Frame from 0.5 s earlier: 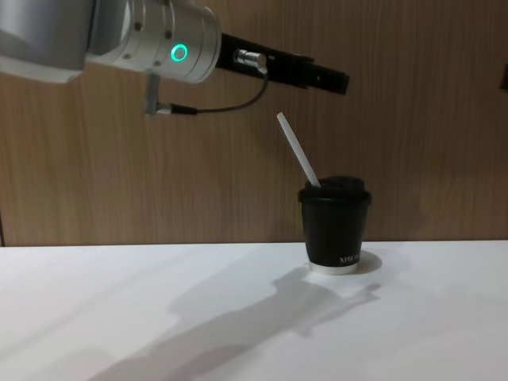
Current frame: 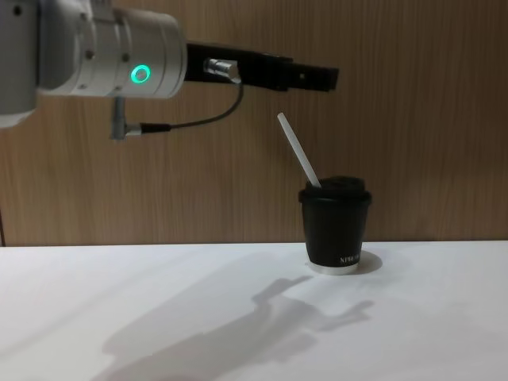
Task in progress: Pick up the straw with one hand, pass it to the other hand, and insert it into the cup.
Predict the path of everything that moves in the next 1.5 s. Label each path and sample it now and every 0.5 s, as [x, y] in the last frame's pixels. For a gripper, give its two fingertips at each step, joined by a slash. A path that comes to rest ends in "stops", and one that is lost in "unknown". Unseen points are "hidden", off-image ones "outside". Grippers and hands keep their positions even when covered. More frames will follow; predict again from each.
left gripper: [337, 79]/[291, 65] [332, 67]/[268, 51] [349, 57]/[282, 38] [359, 54]/[290, 32]

